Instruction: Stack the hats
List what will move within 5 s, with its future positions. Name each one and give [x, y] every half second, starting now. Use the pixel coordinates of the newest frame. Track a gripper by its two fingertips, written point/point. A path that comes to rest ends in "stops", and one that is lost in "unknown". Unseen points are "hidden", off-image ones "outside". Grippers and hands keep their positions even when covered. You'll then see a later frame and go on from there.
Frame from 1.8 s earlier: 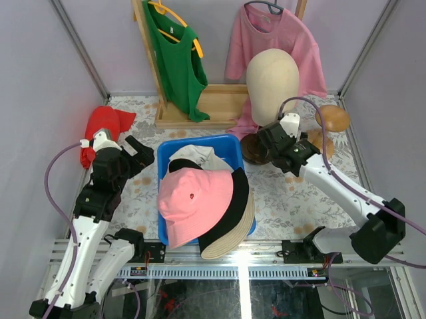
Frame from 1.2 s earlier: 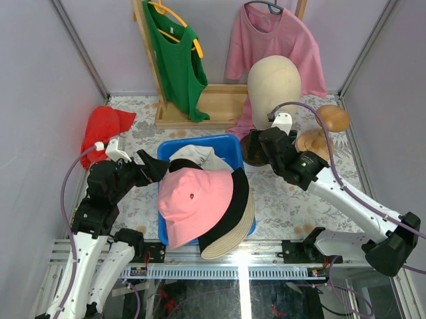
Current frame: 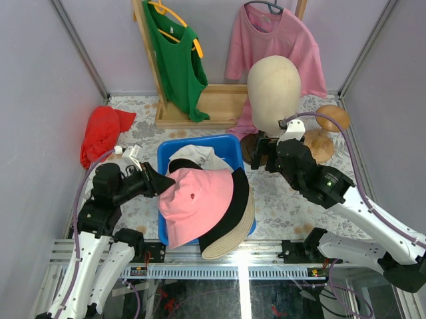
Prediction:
pink bucket hat: [194, 203] [182, 190] [175, 167] [181, 126] [231, 110] [256, 104] [254, 99] [261, 103] [274, 97] [306, 87] [345, 83]
robot's left gripper: [175, 181]/[177, 181] [171, 167]/[171, 167] [161, 138]/[161, 138] [160, 101]/[160, 101] [226, 59]/[226, 59] [250, 65]/[250, 65] [265, 66]/[265, 66] [271, 70]/[271, 70] [270, 73]/[270, 73] [240, 56]/[252, 64] [228, 64]/[241, 71]
robot's right gripper: [251, 153]/[276, 152] [251, 145]/[277, 144] [260, 132]/[286, 130] [288, 111]/[318, 117] [284, 69]/[317, 77] [285, 68]/[314, 73] [274, 75]/[303, 79] [270, 77]/[293, 80] [281, 78]/[282, 78] [319, 59]/[320, 59] [373, 61]/[374, 61]

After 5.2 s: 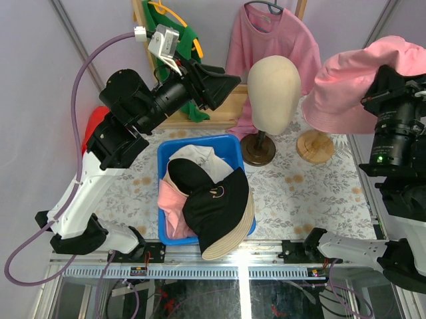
pink bucket hat: [361, 85] [347, 66] [341, 72] [340, 93] [341, 82] [325, 102] [319, 120] [324, 128] [326, 132] stops
robot's left gripper: [226, 69]/[239, 75] [231, 72]/[244, 79] [231, 79]/[244, 86] [230, 84]/[243, 91] [230, 86]/[243, 92] [228, 91]/[240, 97] [225, 96]/[237, 102] [226, 101]/[238, 107] stops
robot's right gripper: [379, 64]/[380, 64] [365, 29]/[366, 30] [375, 52]/[375, 53] [358, 80]/[359, 80] [360, 65]/[361, 65] [349, 79]/[349, 79] [344, 95]/[344, 96] [344, 120]/[344, 121] [348, 126]/[349, 127] [350, 107]/[354, 116] [350, 103]/[356, 115]

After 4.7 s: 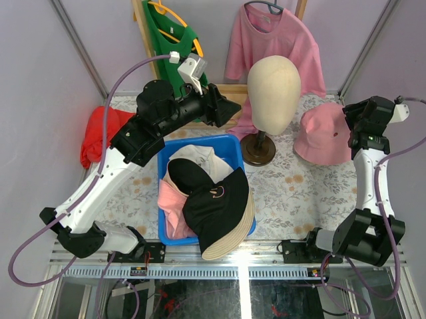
black smiley bucket hat: [221, 214] [221, 214] [221, 214] [221, 214] [221, 214] [221, 214] [221, 214] [221, 209] [220, 200] [218, 182] [217, 149]
robot's left gripper: [229, 98]/[241, 105] [222, 103]/[235, 108] [197, 117]/[211, 118] [185, 150]/[198, 150] [189, 171]/[202, 171] [193, 178]/[206, 179] [197, 184]/[209, 185] [208, 194]/[211, 194] [210, 187]/[210, 187] [207, 164]/[207, 164] [203, 129]/[203, 129]
robot's right gripper: [349, 106]/[354, 117] [351, 100]/[357, 113] [356, 79]/[364, 93] [326, 87]/[338, 97] [332, 96]/[347, 107] [338, 63]/[360, 74] [334, 49]/[357, 59] [330, 50]/[354, 59] [331, 46]/[355, 55] [331, 42]/[355, 50] [324, 45]/[345, 51]

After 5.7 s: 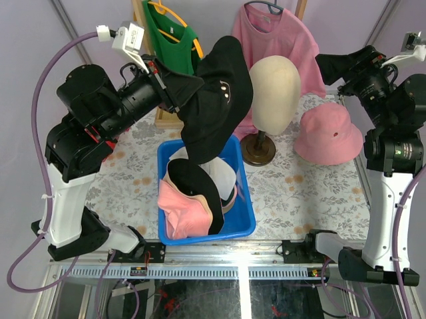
black smiley bucket hat: [214, 100] [231, 88] [249, 81] [259, 78] [272, 65] [296, 54] [325, 52] [368, 59] [370, 65] [371, 66] [345, 72]
robot's left gripper: [202, 78]/[202, 78] [223, 55]/[223, 55] [236, 41]/[236, 41] [245, 36]/[245, 36] [246, 32]/[247, 32] [222, 29]/[227, 25] [210, 41]/[214, 38] [214, 61]/[219, 59] [229, 85]/[234, 84] [239, 106]/[244, 105] [241, 113]/[246, 113]
robot's right gripper: [319, 54]/[337, 61] [308, 56]/[318, 63] [295, 62]/[300, 68] [284, 63]/[286, 68] [292, 48]/[292, 48] [324, 14]/[324, 14] [353, 11]/[353, 11] [396, 12]/[396, 12] [401, 26]/[401, 26] [384, 29]/[384, 29] [339, 42]/[339, 42]

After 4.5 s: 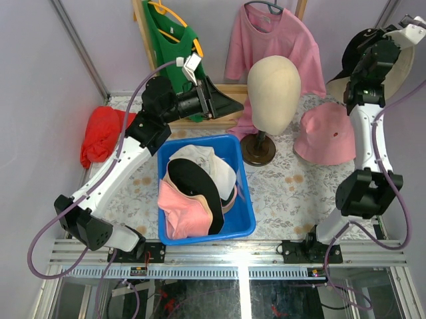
black smiley bucket hat: [371, 66] [343, 73] [329, 84] [326, 92] [327, 102] [327, 111] [327, 117] [327, 123] [328, 127] stops
robot's left gripper: [239, 106]/[244, 106] [241, 114]/[246, 114] [247, 123]/[252, 124] [253, 129]/[257, 130] [260, 136]/[265, 139] [275, 153]/[282, 156] [286, 159]/[294, 162] [288, 162]/[298, 165] [290, 162]/[302, 165] [296, 156]/[310, 159] [290, 158]/[304, 161]
robot's right gripper: [383, 29]/[383, 29] [338, 43]/[338, 43] [340, 58]/[340, 58] [339, 84]/[339, 84] [340, 104]/[340, 104] [340, 119]/[340, 119] [342, 132]/[342, 132] [341, 142]/[341, 142] [342, 148]/[342, 148] [342, 147]/[344, 153] [344, 141]/[348, 153]

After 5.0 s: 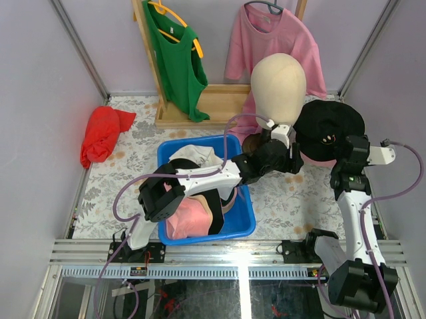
robot's right gripper: [345, 140]/[349, 153] [361, 121]/[366, 137] [372, 107]/[378, 123] [370, 100]/[375, 114] [363, 100]/[369, 113] [358, 108]/[364, 120] [357, 112]/[362, 122] [359, 118]/[359, 118] [361, 115]/[364, 123] [362, 96]/[369, 114] [341, 97]/[350, 113]

